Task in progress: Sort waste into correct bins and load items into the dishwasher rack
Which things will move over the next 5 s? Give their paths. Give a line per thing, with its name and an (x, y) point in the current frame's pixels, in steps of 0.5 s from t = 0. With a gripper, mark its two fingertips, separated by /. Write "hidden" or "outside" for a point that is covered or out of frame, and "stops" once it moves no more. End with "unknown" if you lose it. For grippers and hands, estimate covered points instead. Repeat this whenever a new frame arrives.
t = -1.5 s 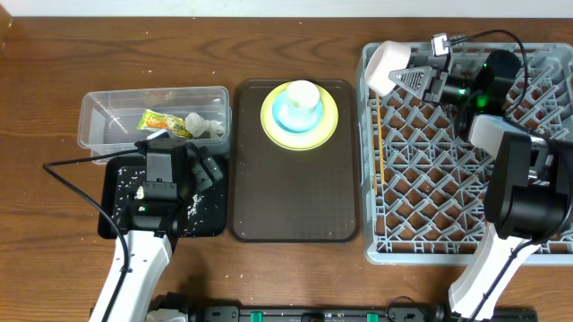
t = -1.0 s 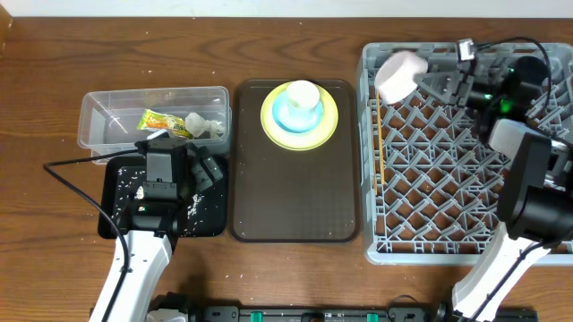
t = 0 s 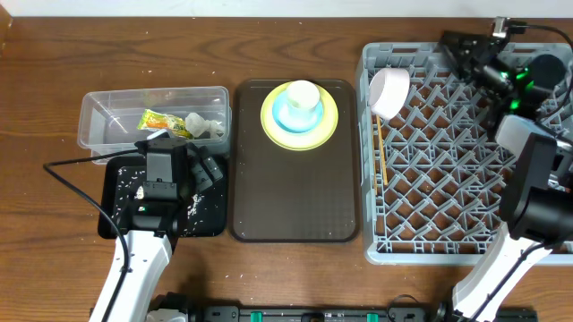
robot's right gripper: (443, 32)/(439, 40) (407, 40)/(412, 52) (369, 53)/(385, 51) (388, 96)/(403, 93) (395, 94)/(410, 91) (321, 97)/(337, 90) (284, 117)/(298, 103) (284, 115)/(294, 105) (287, 116)/(293, 109) (294, 115)/(299, 110) (297, 113)/(297, 113)

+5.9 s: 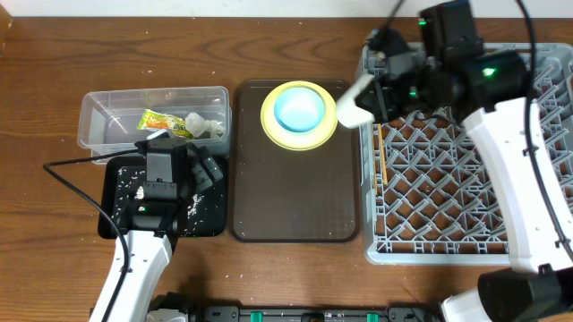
white cup: (357, 102) (370, 136) (366, 145) (377, 139) (390, 139) (392, 151) (394, 161) stops
robot's right gripper: (359, 104)/(359, 104) (380, 129)/(380, 129) (381, 142)/(381, 142) (392, 145)/(392, 145) (400, 164)/(400, 164) (421, 170)/(421, 170) (431, 142)/(436, 143) (365, 157)/(403, 155) stops

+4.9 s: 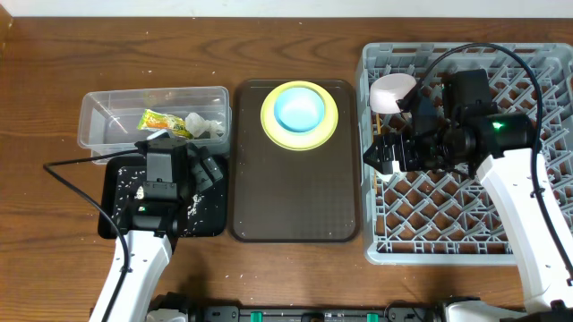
robot's right gripper: (365, 158)/(403, 156) (365, 158)/(403, 156) (365, 158)/(403, 156) (365, 158)/(403, 156) (388, 158)/(431, 147) (374, 145)/(416, 143) (372, 137)/(390, 143) (339, 139)/(343, 139) (283, 155)/(300, 149) (274, 158)/(293, 147) (270, 154)/(292, 139)

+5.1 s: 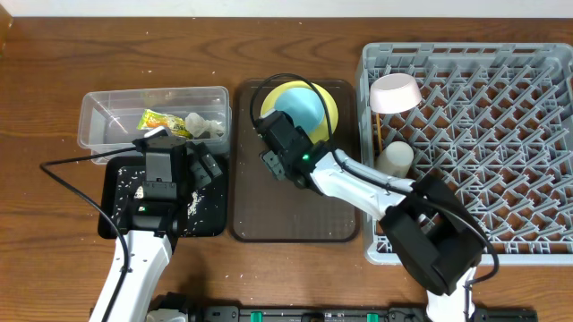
light blue bowl: (298, 110) (298, 119) (297, 138) (291, 158) (291, 159) (294, 148) (293, 154) (293, 159) (293, 159) (296, 159) (304, 156)
yellow plate: (299, 115) (299, 124) (297, 146) (286, 180) (286, 181) (286, 181) (286, 181) (286, 181) (286, 181) (287, 180) (291, 177)
robot's right gripper: (271, 155)/(293, 140) (271, 163)/(292, 147) (259, 200)/(279, 184) (253, 224)/(274, 212) (253, 210)/(273, 197) (280, 163)/(289, 157) (278, 174)/(286, 167) (276, 176)/(284, 169) (276, 181)/(287, 172) (280, 187)/(290, 179) (288, 181)/(290, 179)

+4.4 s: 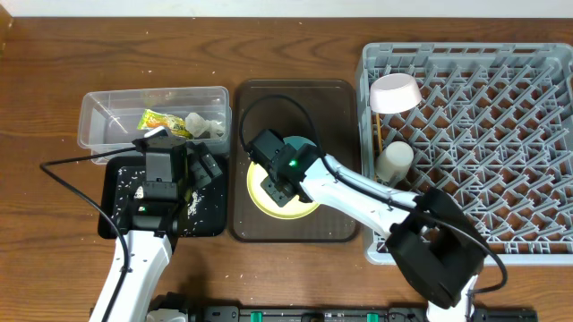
light blue bowl: (295, 159) (303, 156) (317, 145) (363, 106) (419, 94) (421, 99) (416, 103) (419, 106) (427, 115) (437, 127) (447, 138)
robot's right gripper: (279, 187)/(289, 177) (285, 184)/(292, 178) (292, 171)/(292, 171) (360, 115)/(360, 115) (411, 100)/(411, 100) (410, 102)/(410, 102) (406, 106)/(406, 106) (412, 106)/(412, 106) (436, 118)/(436, 118) (458, 150)/(464, 155) (482, 148)/(488, 157)

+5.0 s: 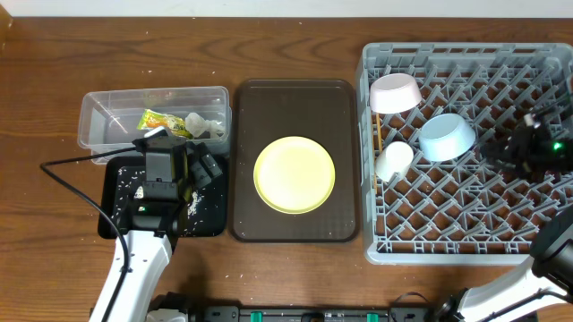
yellow plate: (294, 175) (294, 175) (294, 175) (294, 175) (294, 175) (294, 175) (294, 175) (298, 175) (305, 168) (332, 133) (392, 65)
robot's right gripper: (482, 148)/(488, 157) (442, 116)/(452, 120) (434, 127)/(447, 127) (445, 140)/(460, 140) (348, 134)/(380, 127) (258, 181)/(267, 173) (261, 197)/(266, 193) (267, 203)/(272, 200) (293, 197)/(293, 197) (279, 147)/(279, 147) (383, 69)/(383, 69)

